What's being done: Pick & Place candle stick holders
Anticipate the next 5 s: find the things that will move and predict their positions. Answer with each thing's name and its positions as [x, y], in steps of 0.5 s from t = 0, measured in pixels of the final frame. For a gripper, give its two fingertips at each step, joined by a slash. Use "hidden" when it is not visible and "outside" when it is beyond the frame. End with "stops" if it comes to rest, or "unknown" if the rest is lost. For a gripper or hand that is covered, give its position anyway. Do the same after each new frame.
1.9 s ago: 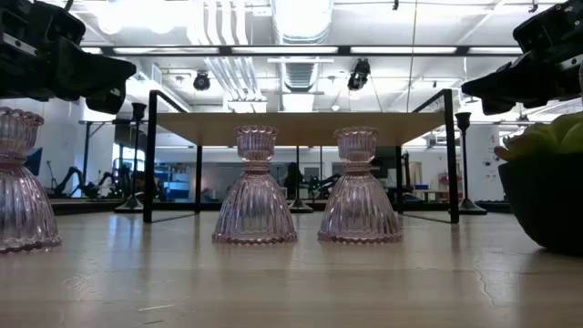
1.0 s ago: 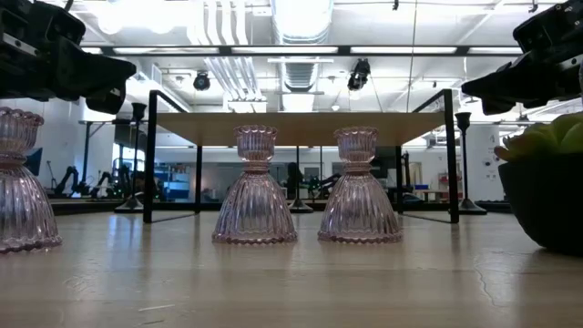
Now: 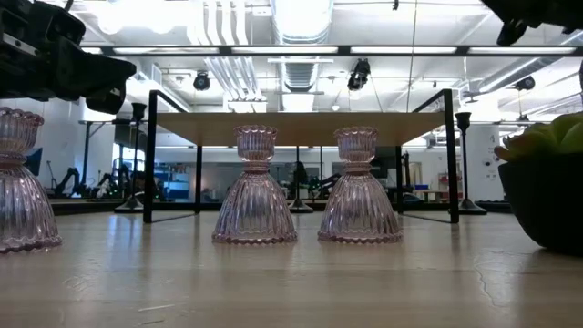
black metal candlestick holder: [465, 164] [465, 164] [465, 164] [465, 164] [465, 164] [465, 164] [465, 164] [465, 164] [465, 164] [466, 163] [455, 138]
robot's right gripper: outside outside outside [447, 60]/[447, 60] [468, 117]/[468, 117] [477, 143]/[485, 143] [465, 143]/[484, 142] [462, 145]/[480, 143] [451, 147]/[469, 146] [456, 159]/[463, 158] [441, 140]/[441, 140]

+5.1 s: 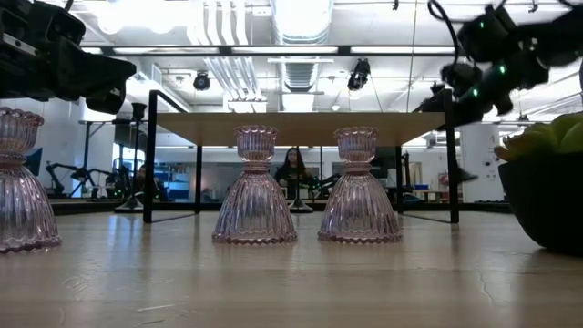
black metal candlestick holder: [452, 131] [427, 109] [403, 87] [378, 65] [378, 74] [378, 79] stops
robot's left gripper: [132, 80]/[131, 79] [132, 80]/[131, 79] [132, 80]/[131, 79] [132, 80]/[131, 79] [132, 80]/[131, 79] [132, 80]/[131, 79] [132, 80]/[131, 79] [132, 80]/[131, 79] [132, 81]/[131, 80] [132, 82]/[131, 82] [150, 64]/[150, 63]
robot's right gripper: [439, 129]/[439, 129] [407, 58]/[407, 58] [373, 54]/[373, 54] [365, 64]/[365, 64] [362, 77]/[362, 77] [366, 82]/[366, 82] [365, 82]/[367, 85] [374, 82]/[379, 88] [407, 67]/[411, 73] [440, 72]/[444, 80] [444, 90]/[447, 96]

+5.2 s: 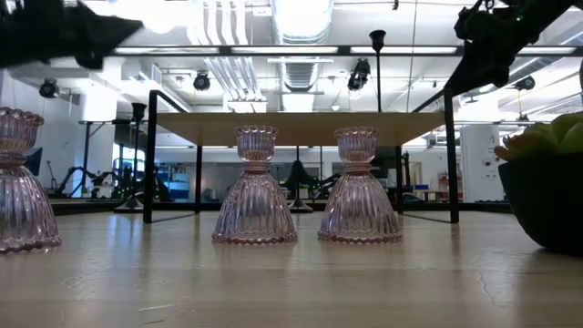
robot's left gripper: [148, 25]/[148, 25] [206, 11]/[206, 11] [258, 49]/[258, 49] [271, 90]/[272, 90] [278, 116]/[281, 117] [279, 134]/[281, 135] [293, 139]/[296, 140] [296, 140]/[298, 141] [285, 149]/[287, 150] [291, 136]/[294, 137] [295, 142]/[298, 143]
robot's right gripper: [444, 90]/[447, 95] [431, 84]/[434, 89] [430, 90]/[433, 94] [437, 100]/[440, 102] [441, 100]/[444, 102] stops

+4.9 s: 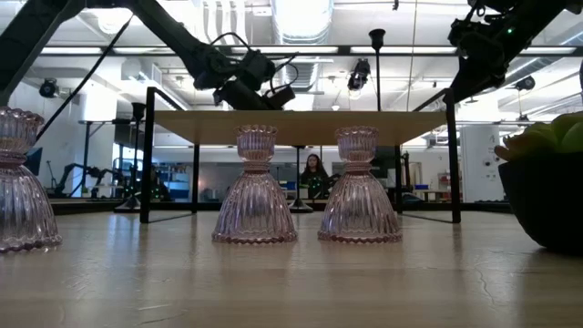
black metal candlestick holder: [298, 168] [296, 139] [293, 110] [258, 17] [228, 15] [219, 43] [222, 69] [223, 79] [221, 79] stops
robot's left gripper: [294, 141]/[297, 142] [297, 142]/[297, 142] [294, 82]/[294, 82] outside outside [222, 18]/[222, 17] [230, 53]/[230, 52] [229, 62]/[229, 62] [226, 60]/[226, 60] [225, 66]/[226, 64] [224, 68]/[226, 63]

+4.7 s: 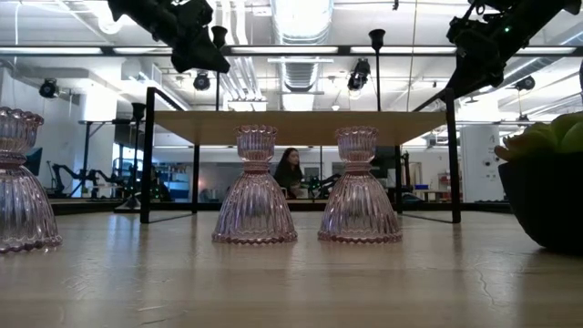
black metal candlestick holder: [135, 159] [135, 159] [135, 159] [135, 159] [135, 159] [135, 159] [135, 159] [135, 159] [134, 138] [132, 112] [131, 80]
robot's left gripper: [225, 67]/[226, 64] [221, 70]/[223, 63] [187, 70]/[189, 63] [141, 61]/[150, 58] [119, 77]/[132, 75] [122, 120]/[138, 119] [129, 130]/[146, 133] [131, 136]/[149, 140] [138, 137]/[144, 139] [151, 131]/[151, 131] [140, 50]/[140, 50]
robot's right gripper: [440, 100]/[442, 102] [440, 100]/[442, 102] [440, 100]/[442, 102] [440, 100]/[442, 102] [442, 106]/[445, 108] [442, 111]/[445, 113] [437, 108]/[440, 110] stops

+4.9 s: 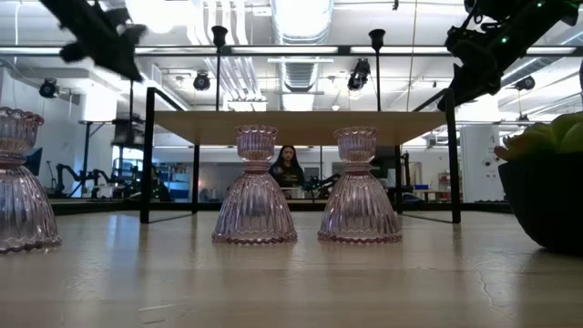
black metal candlestick holder: [131, 91] [130, 38] [150, 9] [201, 19] [252, 28] [287, 38] [297, 48] [303, 59] [303, 68] [303, 74] [303, 74]
robot's left gripper: [140, 70]/[140, 70] outside outside outside outside [302, 21]/[302, 21] [301, 36]/[301, 36] [304, 49]/[304, 49] [306, 59]/[306, 59] stops

